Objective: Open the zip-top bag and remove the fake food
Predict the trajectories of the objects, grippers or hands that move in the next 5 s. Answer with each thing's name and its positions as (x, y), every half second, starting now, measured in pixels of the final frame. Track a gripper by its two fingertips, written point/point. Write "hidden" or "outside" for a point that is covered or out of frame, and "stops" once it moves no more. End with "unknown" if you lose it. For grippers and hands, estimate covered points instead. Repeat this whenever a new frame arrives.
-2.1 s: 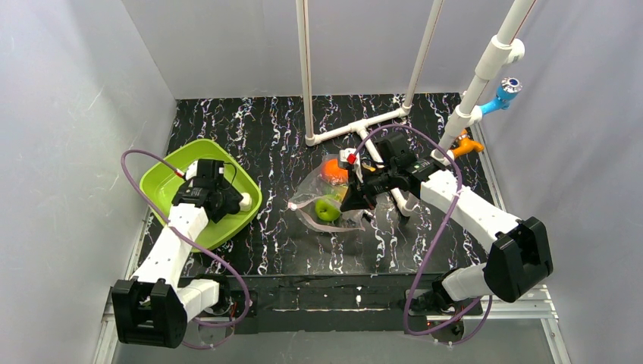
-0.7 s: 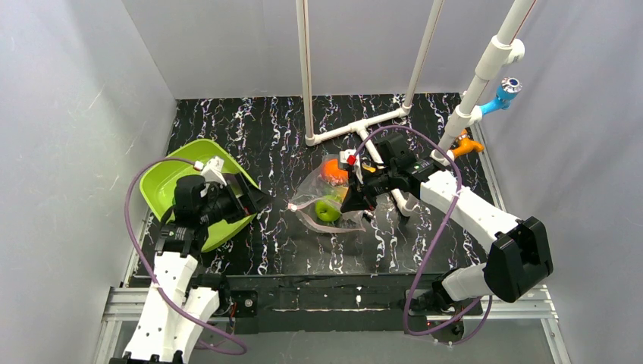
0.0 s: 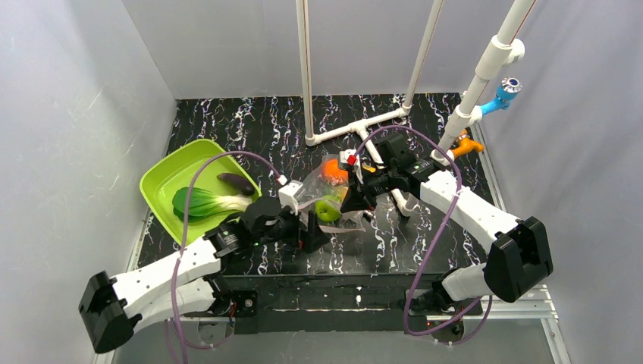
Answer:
green apple: (328, 209) (328, 209) (328, 209) (329, 209) (331, 208) (333, 206) (329, 210) (323, 215) (314, 219) (298, 221) (282, 216)
robot's left gripper: (309, 226)/(329, 238) (317, 206)/(339, 220) (317, 203)/(337, 214) (317, 203)/(340, 216) (318, 205)/(340, 219) (321, 206)/(341, 220) (320, 207)/(338, 220) (319, 212)/(336, 226) (312, 219)/(329, 232) (298, 225)/(316, 236) (280, 221)/(300, 230)

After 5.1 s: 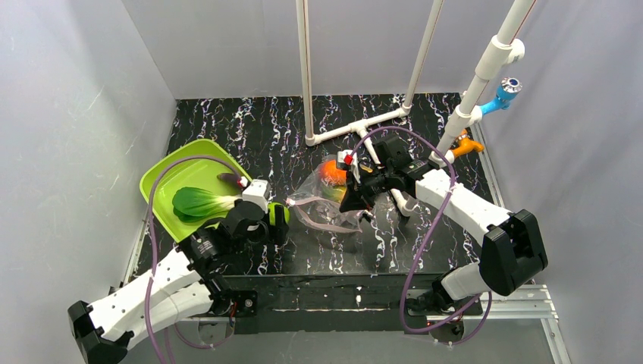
green apple: (277, 215) (256, 212) (239, 214) hidden hidden hidden hidden hidden hidden (224, 221) (224, 221)
robot's left gripper: (266, 221)/(288, 226) (245, 220)/(268, 219) (231, 221)/(255, 216) (222, 219)/(245, 210) (217, 218)/(238, 207) (213, 222)/(237, 207) (217, 220)/(241, 204) (236, 212)/(260, 202) (263, 208)/(280, 205) (300, 214)/(312, 219) (312, 211)/(322, 210)
robot's right gripper: (340, 209)/(340, 209) (340, 208)/(340, 208) (340, 208)/(340, 208) (340, 208)/(340, 208) (340, 208)/(340, 208) (340, 208)/(340, 208) (340, 208)/(340, 208) (340, 208)/(340, 208) (340, 208)/(340, 208) (337, 206)/(337, 206) (327, 205)/(327, 205)

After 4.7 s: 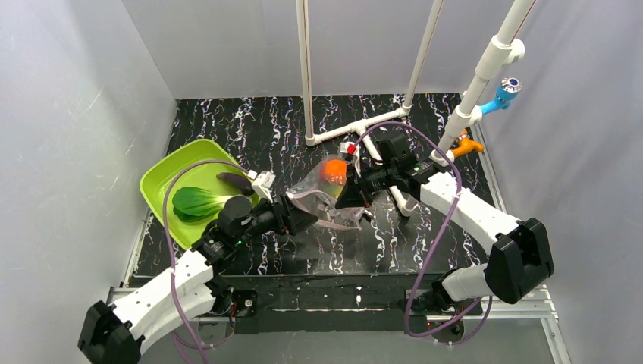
clear zip-top bag: (330, 193) (329, 194) (334, 192) (340, 186) (342, 183) (340, 183) (335, 186) (321, 198) (311, 208) stops
orange and green mango: (341, 191) (338, 192) (339, 193) (342, 190) (344, 187) (343, 186) (341, 188) (321, 203) (305, 214) stops
round orange fruit: (335, 172) (333, 173) (334, 172) (338, 166) (340, 163) (339, 161) (337, 164) (319, 180) (304, 192) stops
yellow lemon: hidden hidden (373, 180) (373, 178) (373, 176) (371, 171) (366, 176) (349, 196) (337, 207) stops
small chrome faucet: (362, 214) (362, 214) (362, 214) (362, 214) (362, 214) (362, 214) (360, 215) (358, 223) (357, 230) stops
robot's left gripper: (305, 213)/(317, 217) (310, 209)/(321, 208) (314, 207)/(326, 204) (326, 197)/(339, 191) (327, 194)/(341, 185) (326, 193)/(328, 191) (320, 190)/(322, 189) (300, 194)/(308, 190) (289, 218)/(301, 212) (285, 227)/(301, 219) (291, 222)/(302, 214)
robot's right gripper: (335, 205)/(335, 205) (326, 207)/(326, 207) (331, 196)/(331, 196) (347, 181)/(347, 181) (346, 181)/(346, 181) (340, 193)/(345, 184) (328, 199)/(328, 199) (299, 206)/(299, 203) (316, 215)/(319, 200) (325, 199)/(333, 188) (325, 200)/(335, 190)

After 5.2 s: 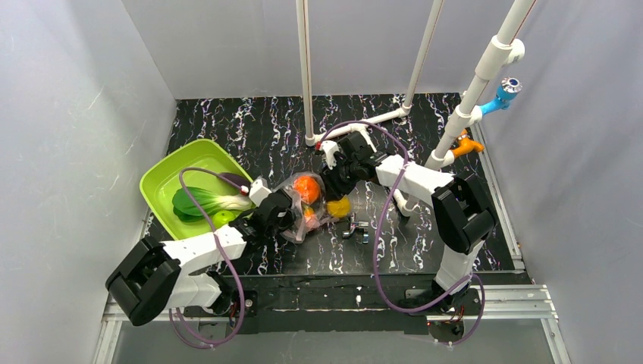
clear zip-top bag: (311, 206) (315, 203) (316, 204) (309, 210) (305, 216) stops
orange and green mango: (306, 214) (304, 212) (297, 213) (291, 219) (288, 228) (284, 229) (285, 228) (286, 226) (286, 224) stops
round orange fruit: (306, 189) (311, 186) (313, 186) (308, 192) (303, 199) (301, 201) (301, 200) (303, 198) stops
yellow lemon: (339, 207) (340, 208) (341, 210) (335, 216) stops
robot's left gripper: (292, 215)/(303, 208) (297, 213)/(312, 205) (297, 213)/(311, 208) (287, 220)/(301, 214) (283, 227)/(295, 219) (278, 228)/(290, 220) (273, 235)/(289, 226) (276, 230)/(291, 222) (280, 223)/(294, 214) stops

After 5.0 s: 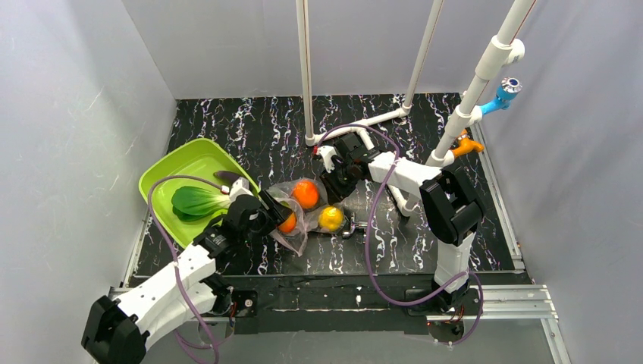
orange and green mango: (284, 219) (286, 229) (287, 232) (276, 245) (253, 251) (231, 237) (223, 220) (213, 204) (204, 196) (206, 189) (211, 176)
robot's left gripper: (279, 218)/(291, 211) (283, 230)/(295, 225) (286, 233)/(297, 229) (277, 246)/(289, 245) (249, 252)/(263, 252) (226, 233)/(244, 231) (220, 217)/(238, 214) (207, 201)/(225, 194) (196, 198)/(210, 188) (200, 192)/(214, 180) (201, 182)/(222, 166)

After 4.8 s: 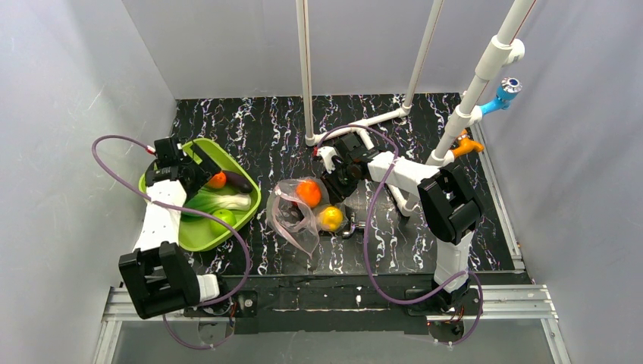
robot's left gripper: (197, 190)/(218, 172) (215, 187)/(235, 173) (259, 209)/(272, 205) (265, 222)/(280, 219) (273, 223)/(289, 222) (271, 220)/(291, 219) (273, 217)/(292, 216) (275, 218)/(293, 217) (279, 217)/(295, 216) (286, 214)/(298, 213) (268, 218)/(277, 217)

